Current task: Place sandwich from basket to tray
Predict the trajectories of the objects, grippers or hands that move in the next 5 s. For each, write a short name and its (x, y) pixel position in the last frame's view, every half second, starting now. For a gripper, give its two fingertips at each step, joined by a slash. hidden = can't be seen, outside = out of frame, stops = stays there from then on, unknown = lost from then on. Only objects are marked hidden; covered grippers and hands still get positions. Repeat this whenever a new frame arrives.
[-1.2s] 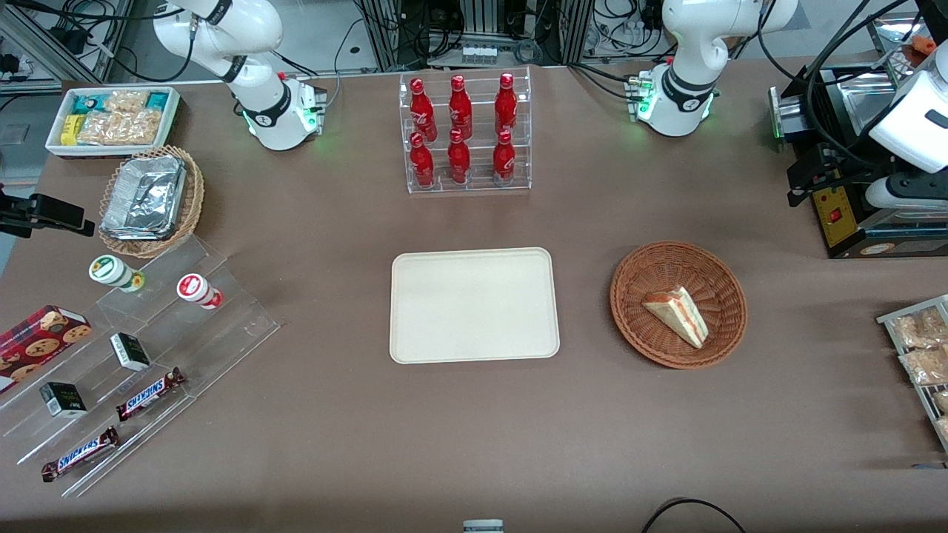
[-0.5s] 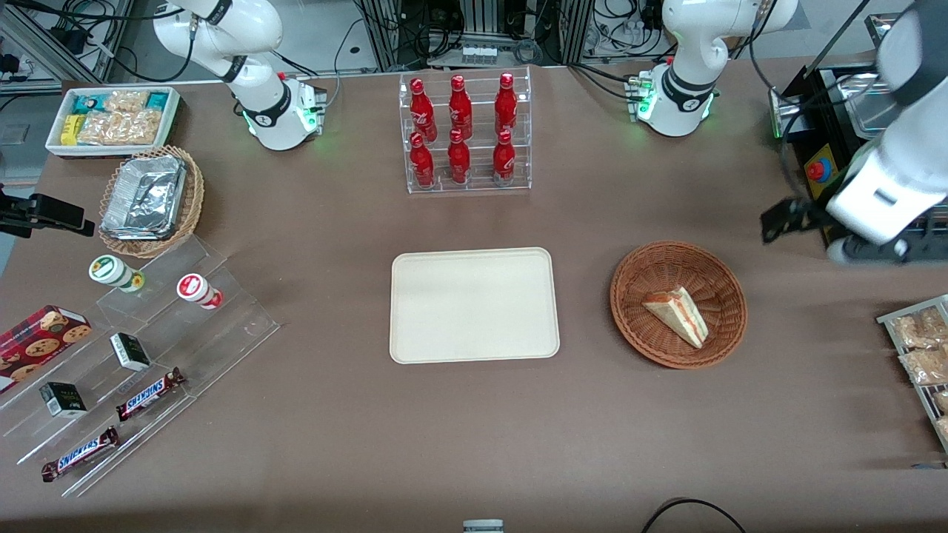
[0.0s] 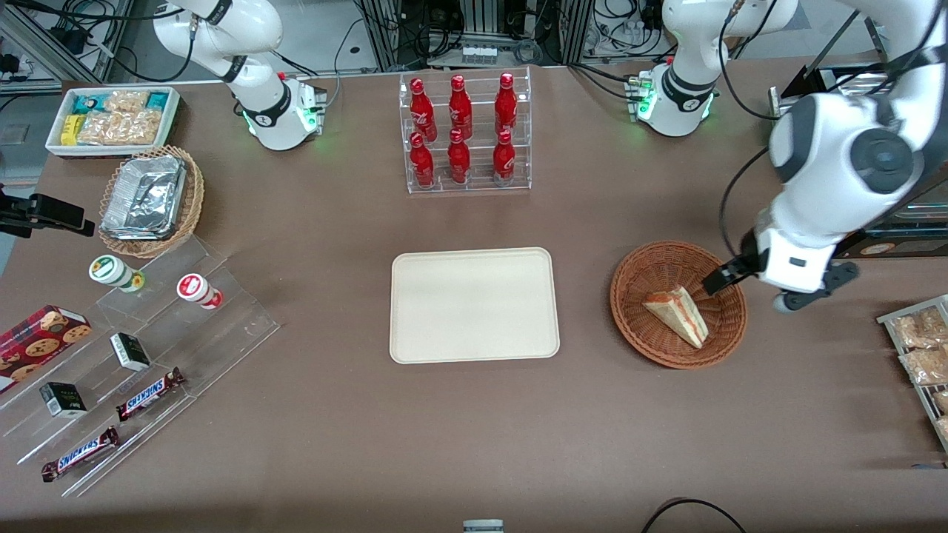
triangular sandwich: (677, 315) (677, 315) (677, 315) (676, 316) (669, 317) (661, 319) (600, 313) (499, 304) (476, 304) stops
gripper: (710, 291)/(749, 269) (681, 296)/(710, 270) (672, 310)/(698, 283) (667, 315)/(692, 289) (667, 314)/(681, 299) (683, 313)/(690, 307) (582, 284)/(590, 281) (488, 272)/(495, 271) (469, 284)/(476, 284) stops

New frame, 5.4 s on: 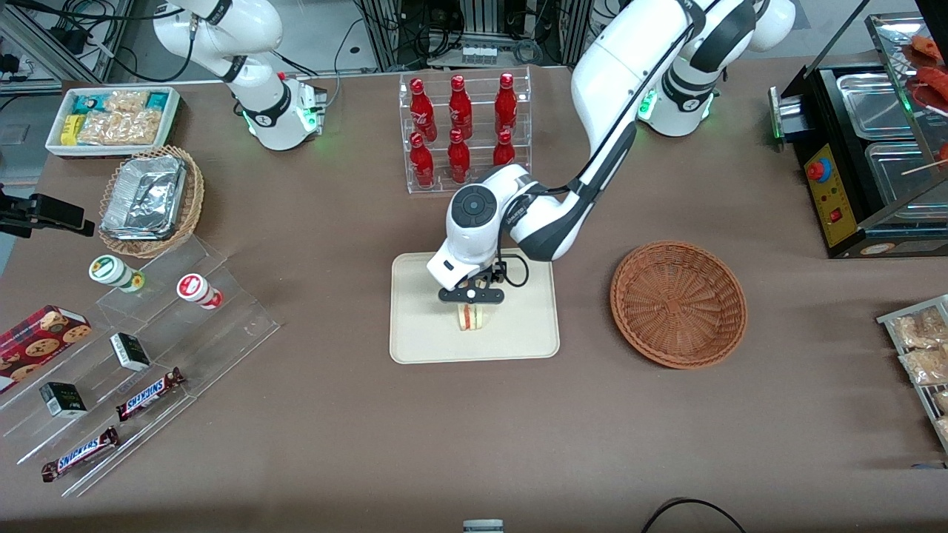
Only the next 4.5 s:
gripper: (456, 284)/(485, 285) (470, 280)/(515, 276) (548, 290)/(598, 277) (693, 268)/(751, 255) (755, 244)/(816, 238) (769, 223)/(829, 222) (788, 217)/(848, 214) (793, 220)/(853, 218) (800, 226)/(863, 225) unknown

